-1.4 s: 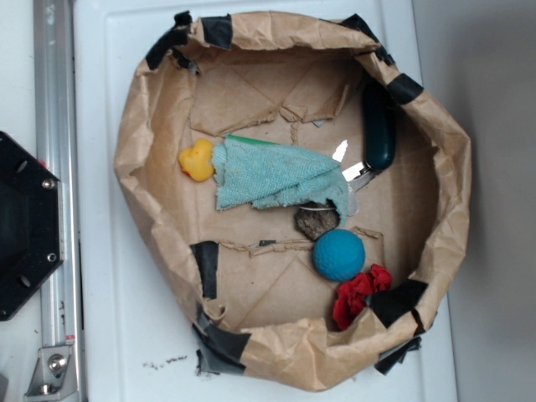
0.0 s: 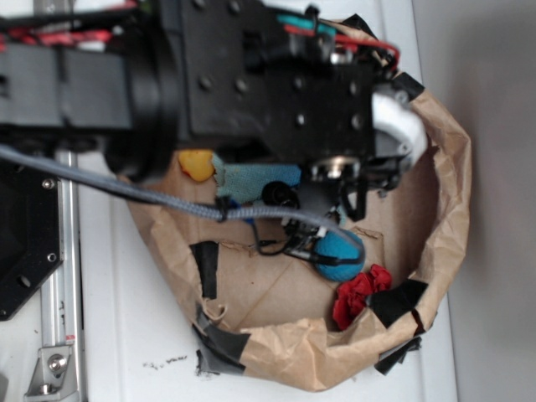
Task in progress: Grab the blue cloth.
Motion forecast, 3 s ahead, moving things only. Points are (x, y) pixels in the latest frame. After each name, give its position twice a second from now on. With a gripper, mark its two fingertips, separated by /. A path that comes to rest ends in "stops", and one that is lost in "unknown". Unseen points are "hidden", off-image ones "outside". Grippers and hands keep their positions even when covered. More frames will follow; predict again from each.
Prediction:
light blue cloth: (281, 177) (281, 177) (281, 177) (281, 177) (286, 177) (304, 159) (308, 146)
keys with dark green case: hidden (370, 142) (370, 142) (362, 138) (348, 131) hidden hidden
robot's right gripper: (339, 110)/(319, 192) (314, 178)/(292, 254) (312, 157)/(293, 229) (315, 166)/(304, 211) (309, 177)/(304, 199) (309, 148)/(303, 175) (298, 126)/(293, 158)

